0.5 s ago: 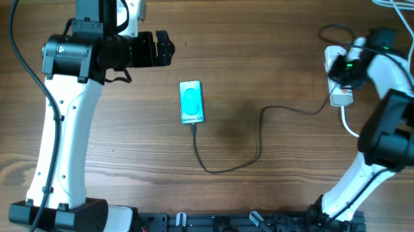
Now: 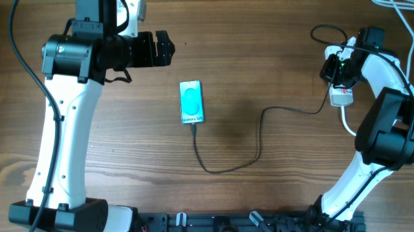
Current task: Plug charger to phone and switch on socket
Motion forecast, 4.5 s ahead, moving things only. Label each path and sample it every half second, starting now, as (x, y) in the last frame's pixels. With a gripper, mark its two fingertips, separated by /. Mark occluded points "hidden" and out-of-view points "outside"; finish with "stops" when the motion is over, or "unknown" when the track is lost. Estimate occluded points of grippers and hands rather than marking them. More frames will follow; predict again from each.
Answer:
black charging cable: (262, 132) (267, 132) (271, 132) (276, 131) stops
robot's left gripper: (139, 51)/(174, 48) (139, 51)/(174, 48) (139, 51)/(174, 48) (139, 51)/(174, 48) (138, 51)/(173, 48) (138, 51)/(173, 48) (138, 51)/(173, 48) (135, 49)/(171, 49) (135, 108)/(168, 116) (129, 121)/(161, 128)
robot's right gripper: (322, 76)/(322, 76) (387, 62)/(387, 62) (341, 128)/(387, 134) (314, 142)/(357, 135) (288, 124)/(321, 114) stops

